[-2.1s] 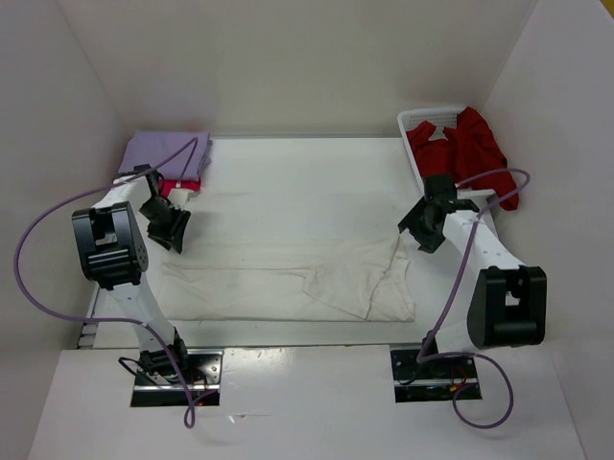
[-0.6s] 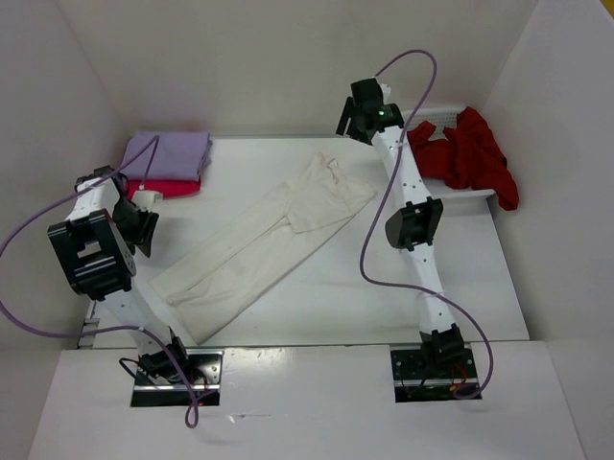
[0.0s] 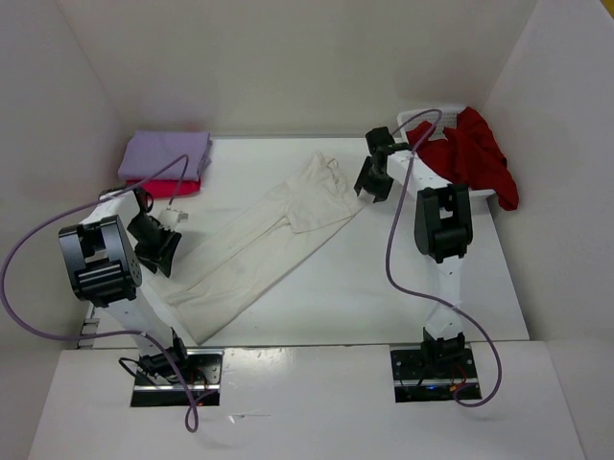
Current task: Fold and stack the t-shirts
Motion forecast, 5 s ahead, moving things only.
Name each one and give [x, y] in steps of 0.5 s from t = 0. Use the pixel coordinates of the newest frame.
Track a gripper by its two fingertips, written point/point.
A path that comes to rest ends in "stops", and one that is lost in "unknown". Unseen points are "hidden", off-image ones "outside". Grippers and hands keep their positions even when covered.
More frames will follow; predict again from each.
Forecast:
white t-shirt: [264, 245] [266, 238] [278, 229] [281, 226] [281, 226] [281, 226] [281, 226] [298, 227] [304, 232] stops
robot's left gripper: [157, 272]/[169, 276] [157, 273]/[169, 277] [176, 270]/[187, 275] [185, 272]/[197, 277] [185, 261]/[199, 268] [175, 253]/[191, 263] [173, 255]/[189, 267] [172, 254]/[187, 267] [200, 241]/[211, 266] [242, 276]/[230, 307] [261, 309]/[240, 323]
robot's right gripper: [359, 195]/[373, 200] [358, 182]/[358, 182] [337, 135]/[363, 140] [316, 204]/[350, 204] [271, 293]/[292, 293] [255, 306]/[279, 312] [263, 315]/[263, 315] [313, 318]/[313, 318] [333, 315]/[355, 325] [332, 326]/[356, 333] [321, 320]/[344, 327]

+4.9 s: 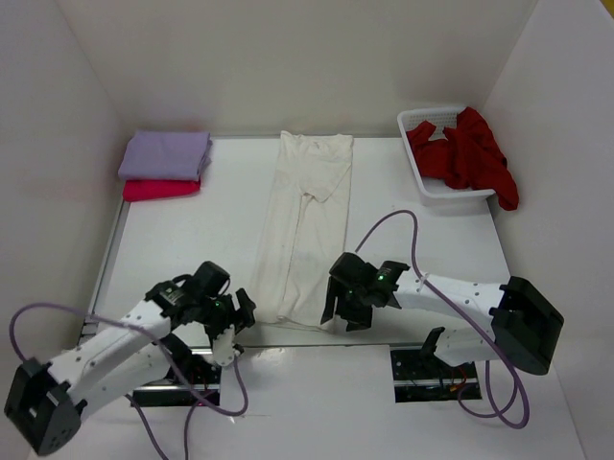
white t-shirt: [304, 232] [304, 232] [304, 230] [306, 220] [308, 201] [310, 196] stops
robot's left gripper: [255, 308]/[234, 325] [260, 311]/[256, 313] [260, 312]/[260, 312] [268, 277]/[268, 277] [280, 208]/[280, 208] [282, 199]/[282, 199] [277, 187]/[277, 195] [255, 158]/[260, 172] [268, 240]/[263, 261] [271, 237]/[268, 247] [270, 245]/[270, 245]
robot's right gripper: [322, 321]/[346, 328] [319, 320]/[342, 328] [325, 329]/[329, 330] [324, 291]/[324, 291] [336, 223]/[336, 223] [341, 218]/[341, 218] [354, 202]/[363, 207] [328, 213]/[328, 213] [321, 191]/[321, 191] [342, 208]/[356, 212] [339, 254]/[357, 262]

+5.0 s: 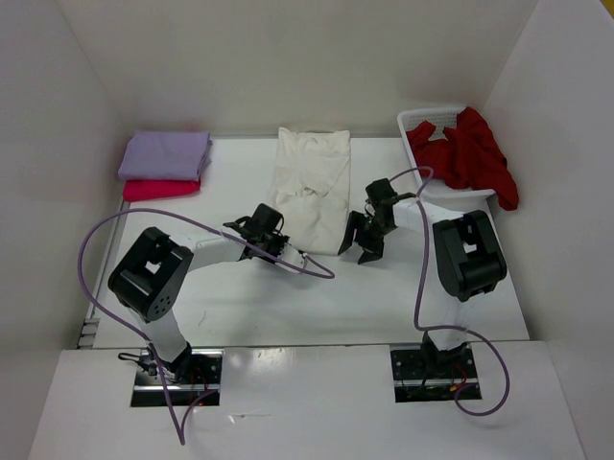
white t-shirt: [311, 192] [309, 205] [306, 218] [304, 238] [298, 241] [300, 235] [300, 229] [302, 223] [302, 223] [301, 227] [300, 230]
robot's left gripper: [270, 245]/[270, 245] [271, 245]/[271, 245] [273, 264]/[273, 264] [255, 282]/[255, 282] [252, 245]/[252, 245] [273, 196]/[273, 196] [276, 188]/[276, 188] [270, 171]/[278, 192] [257, 204]/[270, 227] [258, 226]/[272, 243] [262, 249]/[262, 249]
robot's right gripper: [339, 254]/[357, 262] [338, 254]/[338, 254] [347, 262]/[347, 262] [334, 303]/[334, 303] [331, 270]/[331, 270] [341, 236]/[341, 236] [342, 225]/[342, 225] [349, 194]/[360, 204] [336, 228]/[353, 239] [315, 256]/[330, 264] [324, 264]/[324, 264]

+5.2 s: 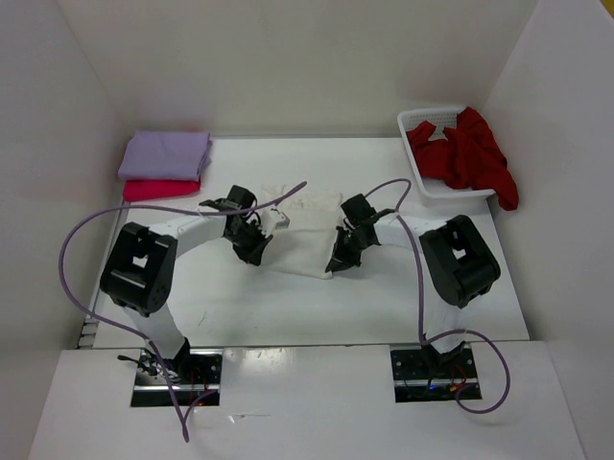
white t-shirt: [299, 232] [300, 240] [300, 247] [300, 249] [300, 249] [300, 249] [300, 247] [293, 224] [297, 205] stops
robot's left gripper: [260, 264]/[260, 264] [247, 267]/[252, 282] [261, 197]/[271, 210] [265, 212]/[273, 222] [267, 221]/[271, 225] [268, 226]/[272, 232] [271, 228]/[271, 228] [275, 186]/[275, 186] [287, 159]/[287, 159] [286, 157]/[287, 158] [270, 149]/[283, 157]
robot's right gripper: [327, 271]/[327, 271] [341, 286]/[357, 290] [347, 225]/[363, 231] [341, 223]/[357, 229] [336, 229]/[351, 235] [337, 233]/[343, 235] [339, 233]/[339, 233] [331, 208]/[331, 208] [335, 184]/[335, 184] [342, 186]/[342, 186] [353, 151]/[353, 151]

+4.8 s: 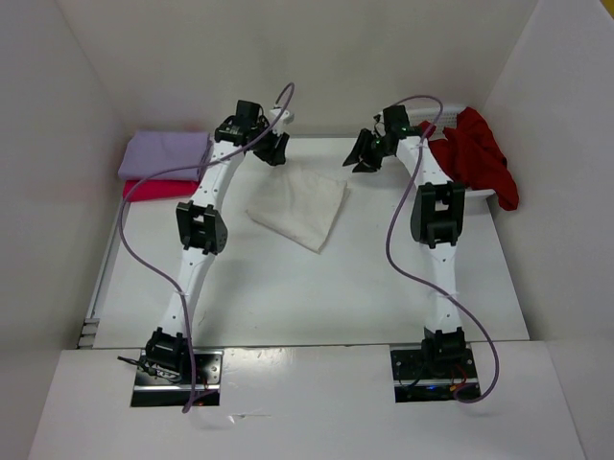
white t-shirt: [298, 206] [298, 206] [298, 204] [298, 203] [298, 203] [300, 204] [304, 207] [300, 203] [263, 178] [236, 165] [208, 156]
robot's left gripper: [275, 154]/[285, 162] [280, 151]/[286, 158] [281, 171]/[290, 180] [270, 148]/[286, 163] [247, 177]/[261, 186] [263, 192]/[275, 199] [275, 207]/[277, 207] [275, 203]/[275, 203] [233, 156]/[233, 156] [208, 137]/[208, 137] [195, 121]/[195, 121]
robot's right gripper: [344, 165]/[352, 170] [328, 178]/[328, 178] [348, 195]/[348, 195] [355, 189]/[355, 189] [365, 190]/[365, 190] [370, 191]/[370, 191] [371, 191]/[371, 191] [371, 191]/[371, 191] [371, 191]/[371, 191] [373, 188]/[374, 188] [376, 187]/[376, 187]

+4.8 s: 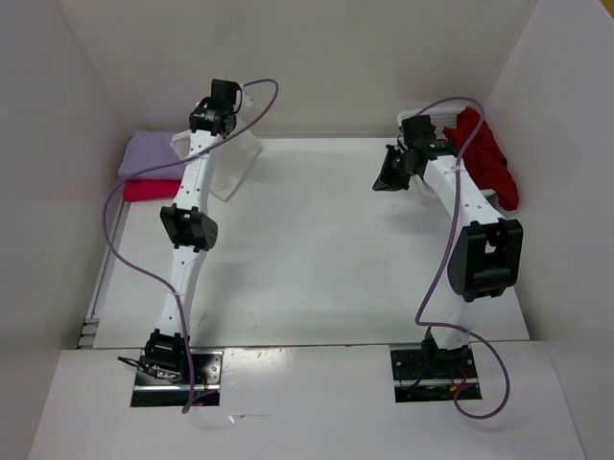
white t-shirt: [221, 158] [188, 152] [166, 149] [164, 152] stops
dark red t-shirt: [465, 158] [465, 158] [465, 158] [465, 158] [465, 158] [465, 158] [466, 159] [435, 140] [354, 109] [328, 170] [302, 231]
robot's left gripper: [201, 127]/[201, 127] [178, 119]/[178, 119] [133, 127]/[135, 128] [98, 134]/[115, 145] [176, 104]/[194, 120] [302, 184]/[303, 197] [303, 192]/[305, 206] [305, 188]/[309, 205] [237, 132]/[256, 153] [169, 129]/[197, 148] [279, 228]/[282, 258]
robot's right gripper: [375, 187]/[375, 187] [376, 187]/[376, 187] [373, 183]/[373, 183] [367, 183]/[368, 183] [382, 139]/[410, 148] [458, 154]/[484, 168] [446, 176]/[446, 176] [452, 102]/[452, 102] [394, 25]/[394, 25] [312, 121]/[343, 125] [346, 215]/[365, 218]

